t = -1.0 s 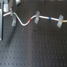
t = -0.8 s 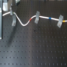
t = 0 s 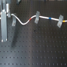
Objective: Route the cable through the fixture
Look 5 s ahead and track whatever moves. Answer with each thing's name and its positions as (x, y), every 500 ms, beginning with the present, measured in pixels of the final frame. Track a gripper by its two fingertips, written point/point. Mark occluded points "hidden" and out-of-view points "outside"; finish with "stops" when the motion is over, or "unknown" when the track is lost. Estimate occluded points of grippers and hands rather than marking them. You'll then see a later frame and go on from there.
white cable with colored bands: (32, 18) (32, 17) (33, 16) (33, 16) (33, 16) (33, 16) stops
robot gripper: (9, 17)/(10, 16) (10, 19)/(11, 17) (12, 20)/(13, 19) (11, 20)/(12, 19) (9, 21)/(10, 20) (8, 22)/(9, 21) (8, 22)/(9, 21) (9, 21)/(10, 20) (10, 21)/(11, 20) (9, 21)/(10, 20) (9, 21)/(10, 21)

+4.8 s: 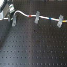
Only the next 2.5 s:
robot gripper: (9, 22)/(10, 21) (9, 21)/(10, 20) (8, 21)/(9, 20) (8, 20)/(9, 20) stops

